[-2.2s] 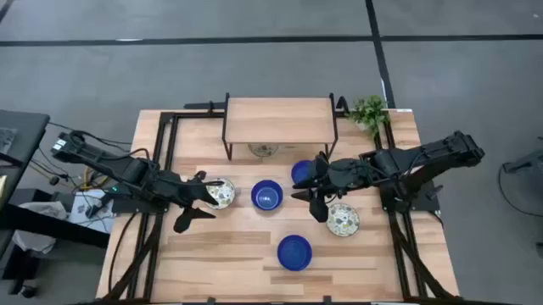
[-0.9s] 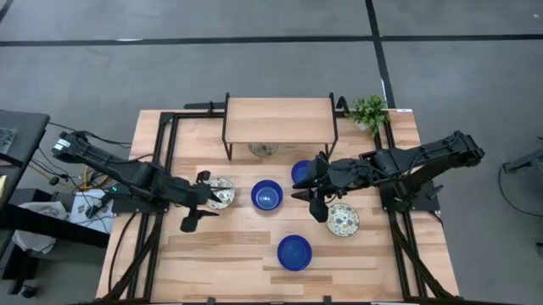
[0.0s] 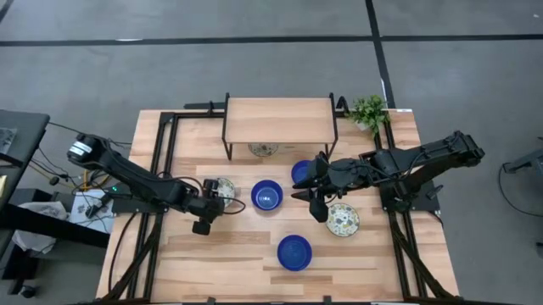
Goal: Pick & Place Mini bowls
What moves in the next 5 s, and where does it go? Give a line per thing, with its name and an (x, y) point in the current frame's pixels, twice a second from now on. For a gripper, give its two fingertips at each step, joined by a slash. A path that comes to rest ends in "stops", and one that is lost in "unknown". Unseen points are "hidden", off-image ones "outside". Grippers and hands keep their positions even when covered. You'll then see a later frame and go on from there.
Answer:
white floral-patterned bowl: (219, 193) (221, 191) (224, 190) (234, 183) (243, 148) (246, 111) (245, 112) (245, 114) stops
robot's left gripper: (221, 204)/(218, 214) (220, 205)/(219, 210) (222, 208)/(222, 209) (231, 202)/(231, 202) (246, 158)/(246, 159) (249, 124)/(249, 124) (249, 124)/(249, 124) (248, 123)/(249, 128) (249, 127)/(250, 138) (242, 137)/(244, 149) (233, 176)/(233, 187)
robot's right gripper: (292, 196)/(293, 189) (292, 196)/(293, 189) (292, 196)/(293, 189) (291, 196)/(292, 189) (298, 186)/(299, 178) (297, 150)/(299, 143) (298, 138)/(301, 132) (300, 140)/(302, 134) (302, 150)/(305, 142) (322, 185)/(327, 174) (336, 209)/(344, 202)

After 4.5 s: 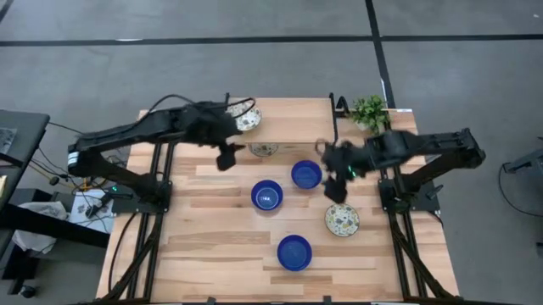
white floral-patterned bowl: (342, 219) (342, 219) (342, 219) (338, 223) (332, 228) (321, 223) (300, 210) (285, 213) (278, 213) (275, 212) (272, 212)
robot's left gripper: (242, 137)/(244, 149) (233, 176)/(233, 187) (235, 197)/(234, 207) (234, 199)/(233, 210) (234, 199)/(233, 209) (237, 196)/(234, 207) (261, 196)/(257, 205) (267, 204)/(262, 212) (267, 208)/(262, 215) (267, 213)/(262, 218) (264, 223)/(263, 224)
robot's right gripper: (322, 185)/(327, 174) (336, 209)/(344, 202) (347, 225)/(354, 218) (352, 220)/(360, 214) (346, 221)/(346, 221) (333, 215)/(333, 215) (307, 204)/(307, 204) (291, 205)/(291, 205) (284, 206)/(284, 206) (280, 205)/(280, 205) (276, 207)/(277, 206)

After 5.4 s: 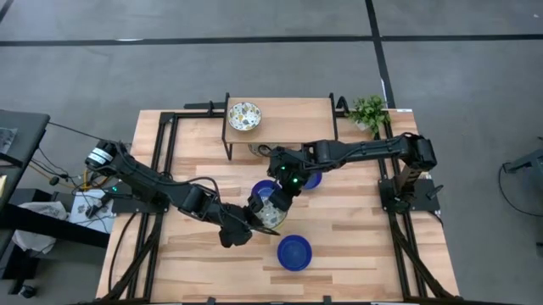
white floral-patterned bowl: (269, 212) (265, 205) (254, 176) (242, 125) (238, 101) (240, 104) (242, 108) (244, 111) (246, 115) (244, 113) (245, 110)
robot's left gripper: (263, 224)/(262, 225) (258, 220)/(257, 220) (252, 188)/(251, 189) (244, 141)/(244, 142) (240, 118)/(240, 119) (240, 115)/(240, 115) (241, 127)/(241, 127) (242, 128)/(241, 130) (244, 128)/(244, 134) (243, 123)/(242, 130) (244, 119)/(244, 127)
robot's right gripper: (275, 209)/(278, 205) (281, 202)/(285, 195) (315, 169)/(318, 162) (330, 171)/(330, 171) (317, 194)/(317, 194) (310, 192)/(310, 192) stops

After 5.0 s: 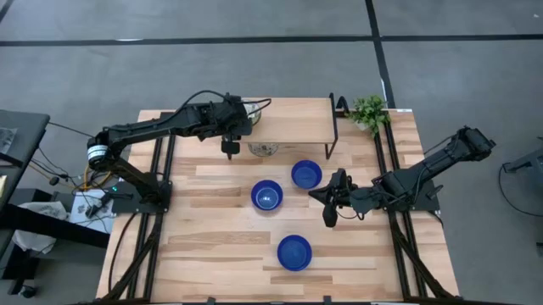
robot's left gripper: (244, 119)/(244, 127) (244, 117)/(244, 126) (244, 115)/(243, 125) (246, 118)/(245, 127) (244, 116)/(244, 126) (242, 112)/(243, 122) (243, 84)/(246, 92) (244, 85)/(246, 91) (246, 86)/(248, 92) (246, 77)/(248, 83) (248, 87)/(250, 92)

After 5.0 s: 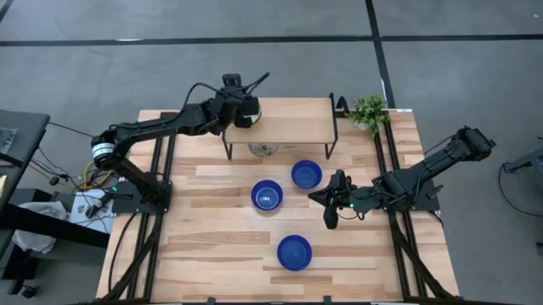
robot's left gripper: (248, 87)/(250, 92) (250, 85)/(251, 91) (237, 137)/(238, 144) (224, 184)/(223, 192) (221, 191)/(220, 204) (219, 198)/(218, 210) stops
robot's right gripper: (308, 196)/(308, 196) (308, 196)/(308, 196) (305, 193)/(305, 193) (295, 188)/(295, 188) (280, 181)/(280, 181) (273, 174)/(273, 174) (270, 170)/(270, 165) (273, 169)/(271, 163) (271, 165)/(269, 160) stops

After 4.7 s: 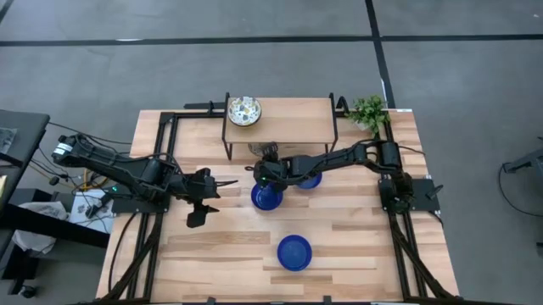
robot's left gripper: (220, 199)/(218, 211) (220, 199)/(218, 211) (222, 197)/(220, 209) (227, 196)/(226, 208) (252, 199)/(251, 211) (261, 197)/(262, 209) (241, 196)/(241, 209) (229, 209)/(228, 222) (222, 204)/(221, 218) stops
robot's right gripper: (266, 164)/(265, 159) (268, 163)/(267, 158) (271, 159)/(270, 155) (280, 164)/(283, 160) (310, 170)/(310, 170) (322, 184)/(322, 184) (317, 190)/(318, 189) (287, 201)/(288, 199) (298, 207)/(298, 206) (301, 194)/(303, 184) (302, 195)/(303, 186)

